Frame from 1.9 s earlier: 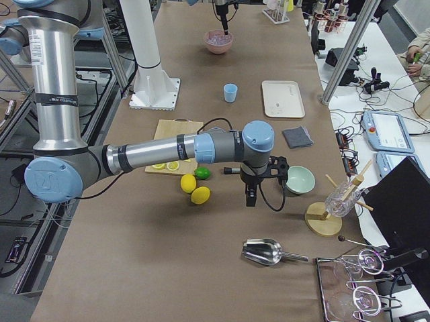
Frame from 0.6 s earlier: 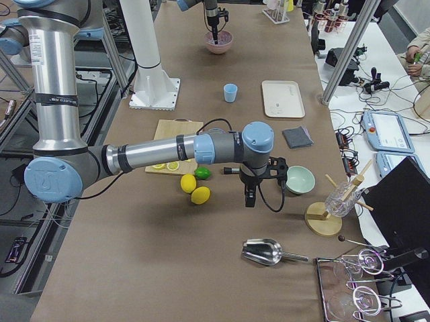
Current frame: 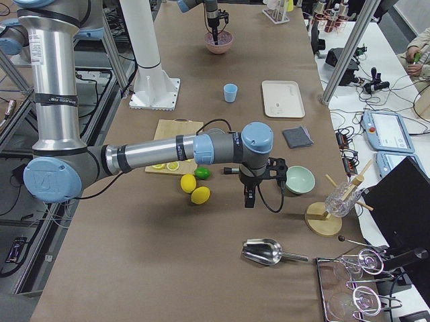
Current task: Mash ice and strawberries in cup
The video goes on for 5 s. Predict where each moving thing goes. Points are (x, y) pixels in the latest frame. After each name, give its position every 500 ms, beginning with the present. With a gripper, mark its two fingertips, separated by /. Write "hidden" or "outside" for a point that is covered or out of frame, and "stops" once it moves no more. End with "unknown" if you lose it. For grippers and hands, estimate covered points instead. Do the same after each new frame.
clear ice cube: (215, 43) (215, 43) (215, 43) (215, 43) (215, 43) (219, 39) (225, 44) (231, 53) (236, 62) (233, 70) (231, 79)
robot's left gripper: (218, 42)/(218, 47) (218, 43)/(218, 47) (218, 43)/(217, 47) (217, 44)/(216, 48) (217, 44)/(217, 47) (220, 41)/(219, 43) (231, 40)/(231, 41) (242, 50)/(241, 52) (238, 67)/(237, 68) (236, 80)/(235, 82) (232, 87)/(232, 89)

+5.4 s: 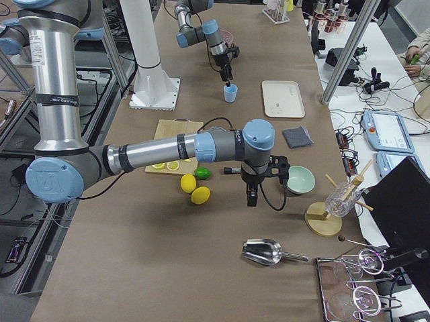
red strawberry: hidden hidden hidden (240, 138) (240, 138) (240, 138) (240, 138) (240, 138) (242, 128) (247, 108) (244, 94)
robot's left gripper: (233, 83)/(231, 89) (246, 68)/(242, 77) (265, 47)/(260, 56) (269, 31)/(266, 39) (267, 16)/(264, 24) (267, 10)/(263, 18) (266, 10)/(263, 18) (266, 10)/(263, 18) (266, 10)/(263, 17) (267, 7)/(264, 15) (266, 2)/(263, 9)
robot's right gripper: (250, 181)/(251, 204) (260, 166)/(261, 186) (266, 140)/(266, 158) (261, 122)/(261, 137) (251, 117)/(251, 131) (246, 127)/(247, 140) (245, 131)/(246, 143) (244, 134)/(244, 141) (245, 134)/(245, 137) (251, 111)/(251, 115) (250, 86)/(251, 89)

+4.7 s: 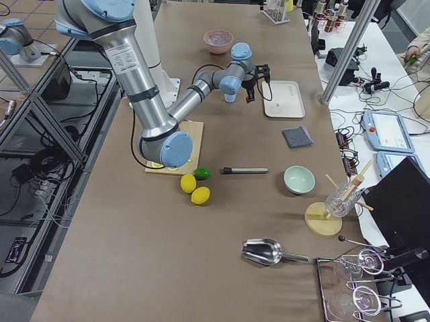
red strawberry: (249, 100) (240, 90) (234, 84) hidden hidden hidden hidden hidden hidden hidden hidden
robot's left gripper: (267, 4)/(264, 12) (265, 0)/(262, 8) outside/(261, 6) outside/(261, 7) outside/(261, 7) outside/(258, 1) outside stops
robot's right gripper: (252, 98)/(253, 102) (245, 82)/(246, 85) (237, 80)/(238, 83) (234, 82)/(235, 85) (233, 79)/(236, 87) (245, 86)/(248, 99) (258, 121)/(260, 136) (261, 144)/(261, 158) (262, 153)/(263, 168) (261, 158)/(261, 173) (259, 160)/(260, 174)

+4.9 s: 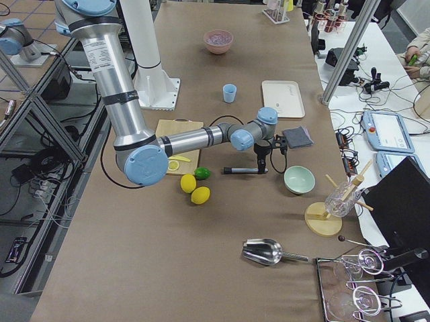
steel muddler with black tip: (245, 170) (245, 170) (245, 169) (250, 156) (259, 132) (268, 108) (265, 89) (258, 72) (251, 60) (247, 65) (242, 70)
robot's right gripper: (259, 159)/(260, 174) (258, 163)/(259, 174) (258, 165)/(258, 175) (258, 166)/(258, 171) (271, 145)/(271, 150) (282, 110)/(283, 115) (277, 66)/(280, 70) (263, 52)/(266, 56) (258, 50)/(261, 54) (250, 55)/(254, 59) (247, 62)/(250, 65)

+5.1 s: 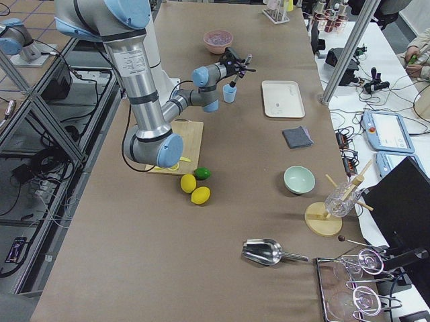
robot's right gripper: (246, 61)/(249, 65) (242, 62)/(245, 66) (242, 65)/(245, 68) (243, 69)/(246, 73) (242, 66)/(245, 70) (248, 55)/(251, 59) (248, 54)/(251, 58) (245, 59)/(248, 63) (247, 66)/(250, 69) (246, 71)/(249, 74) (248, 61)/(251, 64)

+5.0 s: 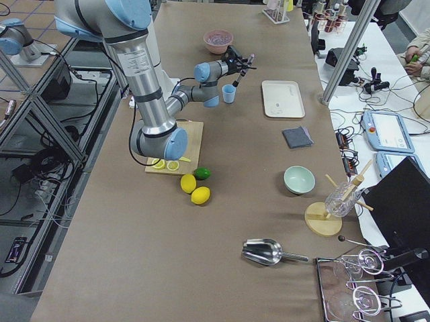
steel muddler with black tip: (244, 70) (254, 83) (264, 96) (265, 114) (257, 137) (249, 160) (245, 167) (244, 169) hidden hidden hidden
robot's right gripper: (248, 61)/(251, 65) (255, 50)/(258, 53) (272, 73)/(275, 76) (280, 115)/(282, 120) (271, 152)/(271, 157) (261, 166)/(261, 171) (257, 165)/(257, 170) (256, 164)/(256, 171) (263, 158)/(264, 174) (264, 183)/(267, 203) (247, 211)/(247, 236)

